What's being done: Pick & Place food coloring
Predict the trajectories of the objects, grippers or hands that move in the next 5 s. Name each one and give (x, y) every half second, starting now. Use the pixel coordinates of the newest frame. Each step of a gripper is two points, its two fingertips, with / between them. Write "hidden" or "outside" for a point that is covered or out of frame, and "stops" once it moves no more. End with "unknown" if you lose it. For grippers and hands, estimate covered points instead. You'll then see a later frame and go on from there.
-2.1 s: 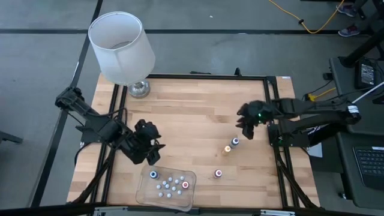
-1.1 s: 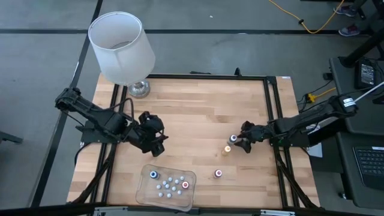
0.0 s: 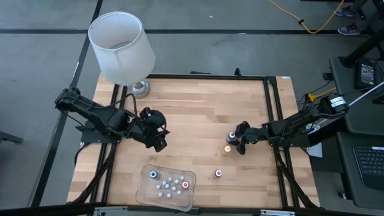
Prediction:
violet food coloring bottle: (230, 138) (230, 135) (223, 126) (216, 117) (207, 115) (197, 117) (191, 118) (191, 117) (190, 117) (180, 123) (165, 153)
robot's left gripper: (166, 124)/(170, 133) (166, 124)/(170, 133) (166, 124)/(171, 132) (168, 123)/(172, 131) (188, 111)/(191, 121) (193, 109)/(196, 120) (193, 110)/(196, 121) (193, 111)/(195, 119) (193, 112)/(195, 119) (184, 117)/(185, 123) (170, 148)/(170, 155)
robot's right gripper: (228, 143)/(231, 135) (228, 140)/(229, 137) (225, 140)/(225, 136) (217, 126)/(217, 121) (203, 122)/(202, 118) (192, 123)/(191, 119) (192, 124)/(191, 119) (192, 123)/(191, 119) (192, 124)/(190, 117) (204, 115)/(203, 105) (209, 108)/(209, 99)

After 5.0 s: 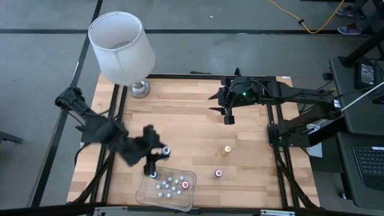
violet food coloring bottle: (165, 153) (149, 176) (150, 184) (152, 186) (152, 186) (152, 185) (151, 185) (151, 187) (150, 186) (151, 186) (155, 184)
robot's left gripper: (170, 148)/(170, 155) (151, 171)/(152, 178) (152, 180)/(153, 187) (155, 182)/(156, 189) (154, 182)/(155, 189) (154, 181)/(156, 188) (154, 181)/(155, 189) (154, 183)/(155, 190) (152, 181)/(154, 189) stops
robot's right gripper: (209, 108)/(209, 99) (207, 109)/(207, 101) (204, 112)/(205, 104) (204, 116)/(205, 108) (204, 119)/(205, 110) stops

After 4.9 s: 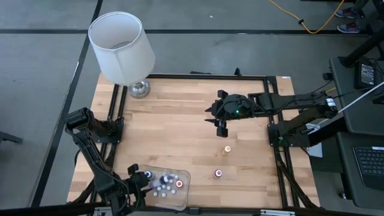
yellow food coloring bottle: (226, 151) (226, 151) (226, 151) (226, 151) (226, 151) (226, 151) hidden hidden hidden (195, 137) (196, 135)
robot's left gripper: (150, 181)/(152, 189) (151, 181)/(153, 189) (149, 168)/(151, 177) (148, 151)/(151, 159) (149, 150)/(153, 157) (150, 148)/(154, 156) (151, 148)/(154, 155) (151, 148)/(154, 156) (156, 141)/(160, 148) (166, 126)/(171, 133) (193, 127)/(195, 136)
robot's right gripper: (205, 120)/(205, 111) (206, 125)/(206, 117) (220, 135)/(220, 128) (231, 146)/(233, 138) (226, 154)/(229, 143) (226, 153)/(228, 144) (225, 157)/(227, 149) (222, 156)/(224, 151) (207, 144)/(207, 137) (195, 138)/(194, 131) (199, 141)/(198, 134)

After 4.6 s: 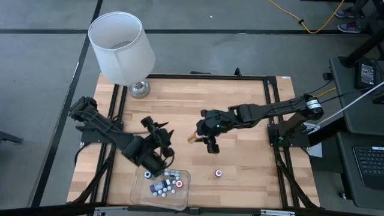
yellow food coloring bottle: (195, 137) (197, 134) (198, 131) (200, 129) (200, 129) (201, 134) (201, 134) (201, 133) (201, 132) (201, 130) (195, 125)
robot's left gripper: (168, 123)/(173, 130) (198, 126)/(200, 134) (203, 128)/(204, 136) (202, 123)/(204, 131) (201, 120)/(203, 128) (193, 109)/(196, 117) (194, 123)/(195, 131) (197, 129)/(197, 138) (201, 129)/(201, 139) (201, 129)/(201, 136) (199, 124)/(199, 129)

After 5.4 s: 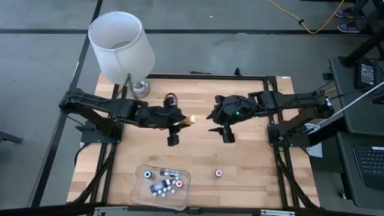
yellow food coloring bottle: (189, 121) (173, 153) (162, 181) (170, 191) (173, 195) (175, 196) (178, 198) (179, 198) (180, 198) (176, 197) (176, 197)
robot's left gripper: (190, 120)/(191, 125) (169, 145)/(170, 151) (166, 182)/(166, 187) (171, 191)/(171, 196) (174, 194)/(173, 199) (176, 195)/(176, 200) (179, 197)/(178, 202) (181, 197)/(179, 202) stops

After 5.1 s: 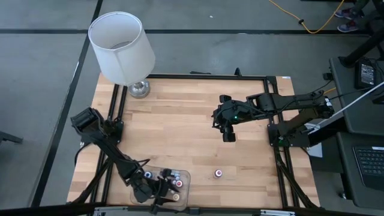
magenta food coloring bottle: (218, 174) (218, 174) (218, 174) (218, 174) (218, 174) (215, 170) (213, 166) stops
robot's left gripper: (179, 194)/(177, 202) (167, 185)/(163, 194) (161, 154)/(161, 164) (164, 148)/(164, 157) (164, 150)/(164, 159) stops
robot's right gripper: (213, 127)/(212, 118) (212, 125)/(211, 116) (231, 150)/(232, 144) (226, 175)/(227, 167) (217, 181)/(218, 170) (214, 173)/(215, 163) (212, 171)/(212, 166) (212, 172)/(213, 167) (211, 175)/(212, 165) (210, 173)/(210, 165) (210, 172)/(210, 166)

